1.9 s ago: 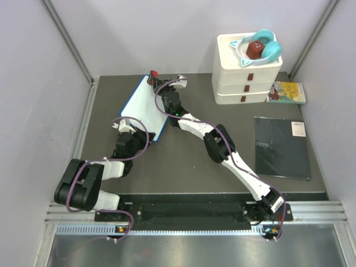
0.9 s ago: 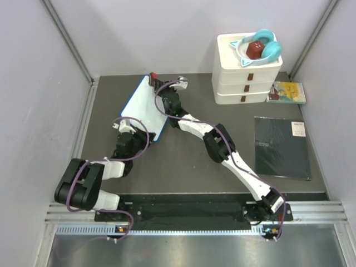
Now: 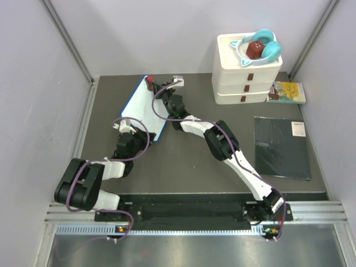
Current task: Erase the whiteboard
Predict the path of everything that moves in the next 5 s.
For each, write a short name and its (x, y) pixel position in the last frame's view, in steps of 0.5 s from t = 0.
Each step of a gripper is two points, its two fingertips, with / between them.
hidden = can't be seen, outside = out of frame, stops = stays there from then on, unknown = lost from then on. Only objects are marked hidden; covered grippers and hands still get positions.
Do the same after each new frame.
blue-framed whiteboard: (147, 108) (147, 108) (147, 108) (148, 108) (149, 105) (149, 104) (149, 103) (149, 102) (149, 101) (148, 101) (146, 104)
red bone-shaped eraser: (150, 81) (146, 82) (154, 84) (159, 87) (170, 89) (184, 91) (191, 101) (195, 110) (196, 112) stops
robot's left gripper: (155, 136)/(155, 136) (155, 136)/(155, 136) (155, 136)/(156, 136) (155, 136)/(156, 136) (157, 128)/(158, 128) (152, 130)/(152, 130) (147, 132)/(147, 132) (147, 129)/(148, 129) (146, 128)/(146, 128) (144, 129)/(145, 128) (138, 140)/(142, 136)
robot's right gripper: (153, 83)/(153, 83) (146, 81)/(146, 81) (157, 85)/(157, 85) (162, 89)/(162, 89) (179, 79)/(179, 79) (188, 85)/(189, 85) (192, 103)/(194, 104) (193, 113)/(197, 115) (190, 116)/(195, 117) (190, 119)/(195, 120) (190, 119)/(195, 120)

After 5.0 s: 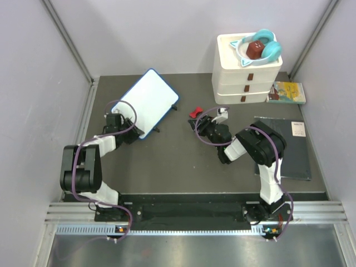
robot's left gripper: (138, 138)/(142, 134) (136, 145)/(141, 140) (129, 155)/(138, 148) (117, 148)/(131, 138) (108, 155)/(118, 141) (119, 158)/(124, 144) (121, 154)/(126, 142) (123, 154)/(127, 142) (124, 154)/(128, 142) (124, 155)/(129, 143) (123, 151)/(127, 140)
robot's right gripper: (190, 119)/(195, 120) (190, 119)/(196, 120) (190, 120)/(196, 122) (189, 120)/(198, 122) (185, 107)/(194, 108) (185, 89)/(198, 90) (193, 110)/(209, 113) (189, 114)/(201, 116) (187, 110)/(197, 113) (189, 110)/(197, 111) (194, 112)/(194, 112)

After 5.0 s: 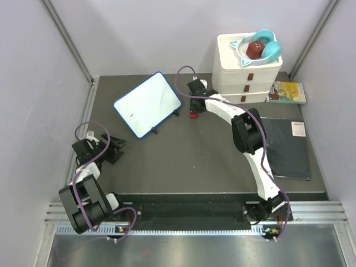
red bone-shaped eraser: (193, 112) (180, 119) (155, 111) (149, 111) (145, 116) (139, 118) (136, 115) (134, 115) (134, 107) (148, 106) (185, 124)
robot's left gripper: (123, 151)/(127, 140) (129, 152)/(131, 145) (136, 147)/(138, 143) (136, 142)/(138, 138) (138, 139)/(138, 135) (141, 133)/(142, 130) (144, 130)/(144, 130) stops
robot's right gripper: (194, 112)/(194, 112) (181, 118)/(182, 118) (155, 110)/(155, 110) (149, 110)/(149, 110) (145, 115)/(146, 115) (139, 117)/(139, 117) (136, 115)/(136, 115) (133, 113)/(133, 113) (135, 105)/(135, 105) (148, 104)/(148, 104) (187, 121)/(187, 121)

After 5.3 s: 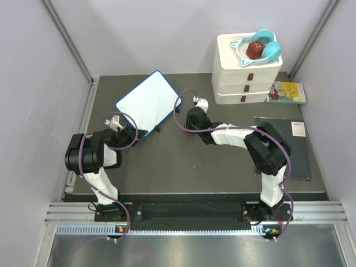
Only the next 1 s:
robot's left gripper: (146, 132)/(147, 131) (144, 136)/(149, 131) (136, 140)/(145, 133)
robot's right gripper: (186, 125)/(191, 125) (186, 131)/(197, 131) (186, 129)/(202, 130)

